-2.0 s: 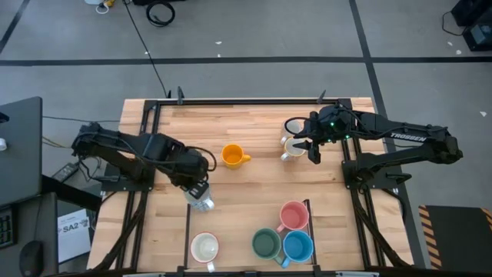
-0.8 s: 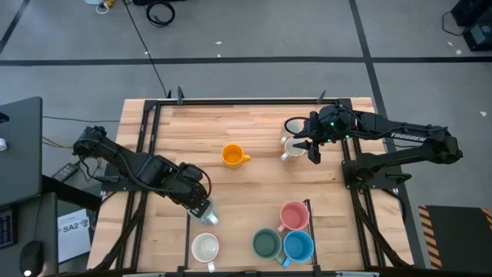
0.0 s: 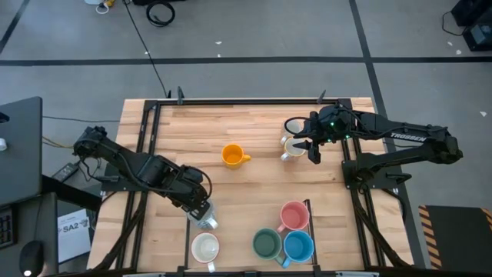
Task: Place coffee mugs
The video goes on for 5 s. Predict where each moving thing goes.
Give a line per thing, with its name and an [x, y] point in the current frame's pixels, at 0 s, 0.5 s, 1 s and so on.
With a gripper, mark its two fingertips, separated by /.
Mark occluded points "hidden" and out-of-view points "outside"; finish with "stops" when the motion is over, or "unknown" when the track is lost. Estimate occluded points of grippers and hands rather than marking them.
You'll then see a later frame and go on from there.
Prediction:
robot's left gripper: [193, 205]/[195, 206] [193, 205]/[195, 207] [192, 204]/[196, 208] [191, 204]/[196, 208] [189, 199]/[194, 202] [196, 164]/[200, 168] [203, 142]/[208, 146] [209, 133]/[213, 136] [208, 132]/[212, 135] [211, 138]/[215, 141] [217, 145]/[222, 148]

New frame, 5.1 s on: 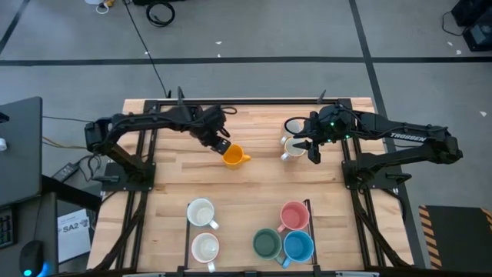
solid yellow mug: [234, 156] [234, 156] [233, 160] [232, 163] [232, 162] [233, 161] [235, 158] [240, 154] [246, 163] [250, 178] [252, 190]
robot's left gripper: [218, 147]/[222, 149] [222, 153]/[227, 155] [224, 157]/[228, 160] [224, 157]/[228, 160] [225, 158]/[226, 159] [226, 158]/[227, 159] [229, 152]/[230, 153] [235, 144]/[235, 145] [241, 151]/[242, 152] [241, 170]/[242, 171] [247, 182]/[247, 183]

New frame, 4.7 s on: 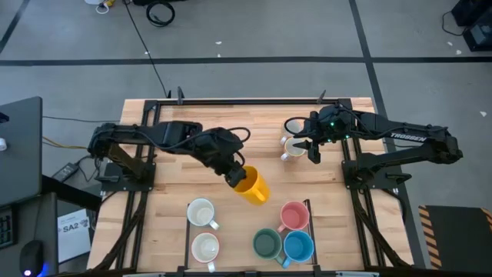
solid yellow mug: [251, 185] [253, 192] [254, 196] [254, 200] [255, 202] [255, 204] [256, 205] [257, 206] [259, 206] [260, 208] [263, 210]
robot's left gripper: [245, 176]/[245, 177] [246, 183]/[247, 184] [248, 190]/[249, 190] [246, 192]/[247, 193] [247, 194]/[248, 194] [247, 195]/[248, 195] [247, 196]/[249, 197] [248, 196]/[250, 198] [251, 196]/[253, 198] [251, 197]/[254, 200] [255, 200]/[259, 203]

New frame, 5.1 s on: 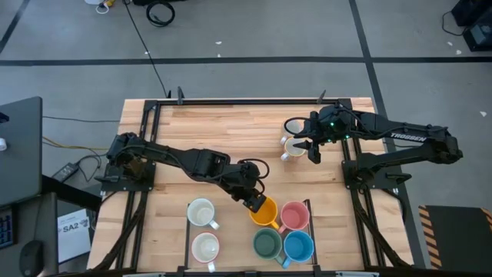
robot's left gripper: [254, 200]/[259, 203] [254, 200]/[259, 203] [253, 192]/[257, 195] [231, 164]/[234, 170] [191, 139]/[194, 144] [191, 145]/[192, 151] [200, 142]/[202, 148] stops
robot's right gripper: [293, 146]/[294, 138] [293, 146]/[294, 138] [293, 146]/[294, 139] [294, 147]/[295, 139] [293, 146]/[294, 139] [289, 137]/[291, 129] [291, 120]/[295, 113] [290, 110]/[294, 105] [287, 119]/[291, 114] [291, 124]/[296, 119] [290, 130]/[294, 125]

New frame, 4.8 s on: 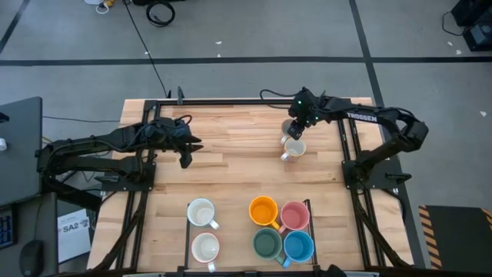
white mug with yellow pattern: [291, 129] [292, 131] [290, 128] [276, 114] [262, 116] [251, 133] [245, 141] [244, 172] [246, 186] [246, 188] [239, 180]
robot's left gripper: [202, 141]/[204, 146] [202, 141]/[203, 146] [202, 141]/[204, 146] [202, 141]/[204, 146] [202, 141]/[204, 146] [209, 130]/[211, 135] [213, 135]/[213, 142] [214, 138]/[213, 145] [214, 140]/[213, 147] stops
robot's right gripper: [291, 127]/[295, 122] [290, 130]/[293, 127] [291, 128]/[292, 127] [280, 111]/[281, 110] [263, 107]/[264, 105] [254, 128]/[255, 127] [249, 134]/[250, 133] [244, 165]/[244, 164] [245, 177]/[245, 176] [245, 177]/[244, 176] [237, 173]/[237, 171]

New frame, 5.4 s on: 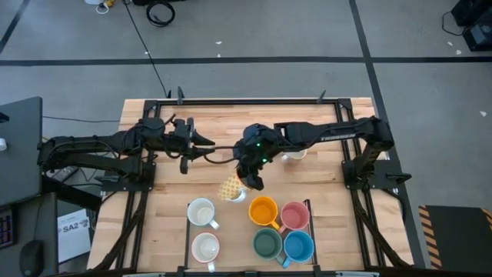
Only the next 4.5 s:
white mug with yellow pattern: [234, 186] [237, 193] [239, 198] [237, 197] [237, 197] [236, 198] [235, 200] stops
robot's left gripper: [215, 143]/[215, 150] [219, 158]/[218, 164] [226, 163]/[224, 169] [226, 163]/[224, 169] [226, 164]/[224, 170] [226, 164]/[224, 171] [224, 175]/[222, 181] [225, 177]/[221, 184] stops
robot's right gripper: [232, 178]/[232, 177] [236, 182]/[235, 181] [238, 188]/[238, 186] [236, 186]/[235, 185] [235, 186]/[235, 185] [232, 189]/[232, 188] stops

